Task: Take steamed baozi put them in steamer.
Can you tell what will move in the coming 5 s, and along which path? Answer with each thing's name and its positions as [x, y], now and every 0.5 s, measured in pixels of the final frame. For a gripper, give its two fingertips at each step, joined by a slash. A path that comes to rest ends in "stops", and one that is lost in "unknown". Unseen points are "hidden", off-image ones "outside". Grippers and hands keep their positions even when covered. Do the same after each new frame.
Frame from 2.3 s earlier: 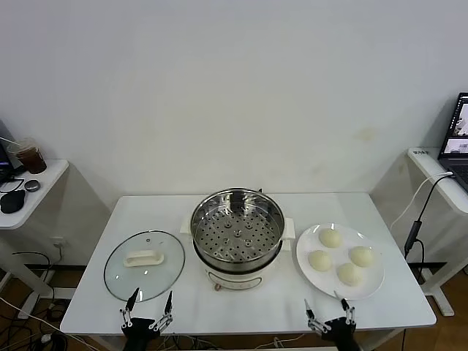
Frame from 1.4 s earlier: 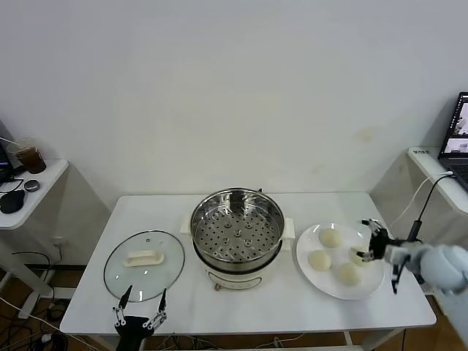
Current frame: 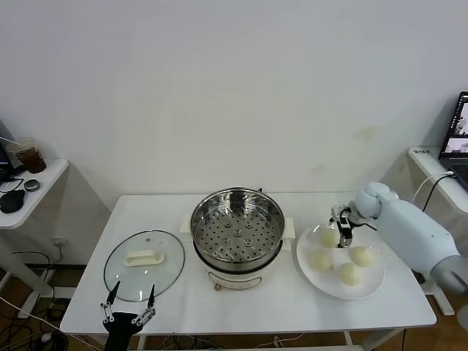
white baozi: [330, 238] [330, 237] [329, 227] [317, 195] [259, 193] [232, 211] stops
robot's left gripper: [118, 280]/[153, 284] [118, 280]/[152, 284] [119, 280]/[153, 284] [115, 277]/[150, 281] [104, 275]/[139, 278] [98, 275]/[133, 277] [97, 275]/[133, 277] [97, 275]/[133, 277] [93, 272]/[130, 274] [92, 270]/[129, 273] [89, 271]/[126, 273]
robot's right gripper: [329, 228]/[335, 249] [328, 232]/[332, 244] [330, 221]/[334, 233] [300, 182]/[307, 195] [237, 195]/[249, 204] [222, 215]/[236, 219] [224, 213]/[239, 216] [221, 208]/[246, 213] [254, 185]/[274, 204] [321, 214]/[334, 240] [330, 240]/[341, 265]

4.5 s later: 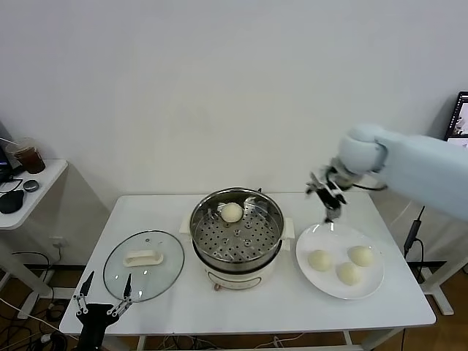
white baozi: [320, 260] [320, 260] [320, 260] [320, 260] [320, 258] [328, 240] [290, 197] [231, 214] [218, 223] [211, 229] [211, 229]
robot's left gripper: [92, 270]/[129, 273] [89, 271]/[126, 273] [86, 272]/[123, 273] [85, 272]/[122, 274] [84, 273]/[121, 274] [88, 268]/[125, 270] [91, 262]/[127, 265] stops
robot's right gripper: [321, 214]/[334, 240] [330, 240]/[341, 265] [320, 247]/[330, 272] [316, 252]/[325, 275] [318, 256]/[323, 269] [324, 227]/[328, 241] [274, 197]/[277, 212] [227, 215]/[229, 229] [210, 225]/[212, 240] [210, 218]/[213, 242] [258, 205]/[266, 231]

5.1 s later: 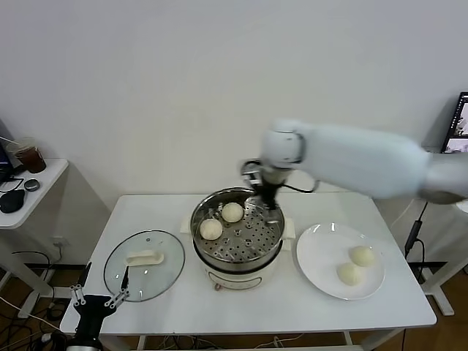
white baozi: [350, 274] [350, 274] [350, 274] [350, 274] [350, 272] [349, 253] [304, 206] [263, 217] [233, 240] [236, 245] [235, 246]
robot's left gripper: [90, 262]/[126, 265] [94, 266]/[130, 270] [88, 269]/[125, 272] [85, 270]/[122, 272] [84, 270]/[121, 272] [84, 267]/[121, 269] [84, 264]/[121, 266] [80, 264]/[118, 266] [77, 265]/[115, 266] stops
robot's right gripper: [276, 207]/[286, 233] [344, 239]/[358, 266] [358, 261]/[370, 289] [351, 262]/[361, 288] [347, 267]/[353, 285] [346, 248]/[351, 264] [293, 192]/[301, 207] [235, 224]/[250, 235] [225, 240]/[243, 245] [228, 247]/[248, 249] [229, 226]/[258, 233]

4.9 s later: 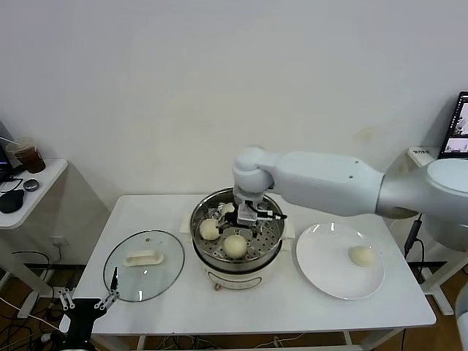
white baozi: [362, 256] [362, 256] [362, 256] [362, 256] [362, 256] [359, 246] [356, 234] [318, 212] [272, 209] [257, 218] [256, 221]
robot's left gripper: [76, 265]/[114, 266] [79, 263]/[117, 264] [84, 263]/[121, 266] [81, 264]/[119, 266] [77, 265]/[115, 267] [77, 265]/[115, 267] [79, 264]/[116, 266] [84, 257]/[122, 260] [82, 256]/[120, 259] stops
robot's right gripper: [225, 234]/[254, 240] [280, 200]/[303, 219] [349, 216]/[363, 241] [370, 236]/[380, 261] [364, 243]/[372, 267] [362, 250]/[367, 265] [363, 241]/[366, 253] [317, 195]/[320, 209] [267, 206]/[269, 220] [259, 217]/[260, 231] [258, 220]/[259, 234]

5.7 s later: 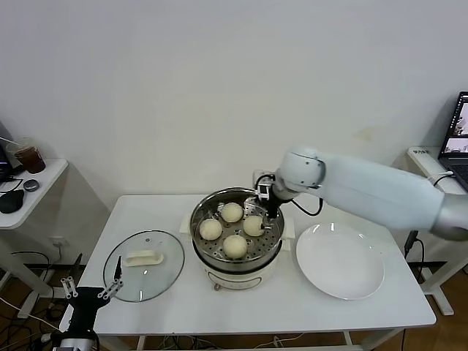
glass lid with white handle: [144, 265] [144, 265] [144, 265] [144, 265] [144, 265] [144, 265] [144, 265] [144, 265] [130, 262] [118, 241] [166, 221]
robot's left gripper: [80, 253]/[118, 256] [74, 257]/[113, 259] [76, 261]/[114, 262] [75, 258]/[108, 268] [113, 255]/[125, 271] [136, 243]/[141, 259] [141, 236]/[144, 252] [142, 237]/[144, 244] [132, 238]/[133, 239] [107, 214]/[109, 216] [156, 186]/[158, 188]
robot's right gripper: [260, 204]/[260, 231] [268, 195]/[258, 222] [299, 199]/[275, 221] [372, 249]/[340, 256] [388, 275]/[354, 277] [384, 285]/[351, 287] [379, 286]/[346, 289] [374, 287]/[341, 290] [368, 286]/[336, 289] [357, 284]/[326, 289] [352, 284]/[322, 289]

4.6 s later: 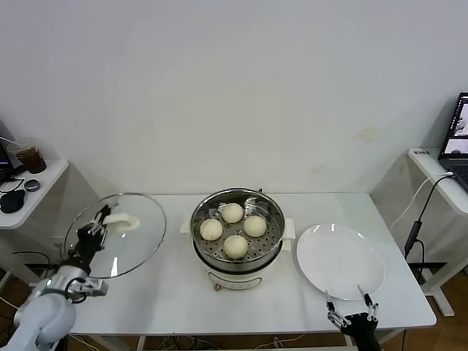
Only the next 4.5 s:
glass lid with white handle: [116, 235] [179, 217] [222, 223] [233, 224] [237, 225] stops
robot's left gripper: [108, 205]/[109, 208] [171, 184]/[172, 187] [218, 187]/[219, 190] [232, 189]/[232, 192] [236, 191]/[236, 193] [237, 193]/[237, 196] [235, 190]/[238, 203] [203, 213]/[230, 235] [142, 277]/[177, 283] [128, 316]/[163, 316]
robot's right gripper: [355, 284]/[324, 289] [351, 284]/[320, 289] [346, 285]/[316, 290] [345, 287]/[315, 293] [345, 289]/[314, 295] [343, 289]/[313, 295] [343, 290]/[313, 296] [341, 288]/[311, 295] [332, 290]/[302, 300] [327, 297]/[297, 306]

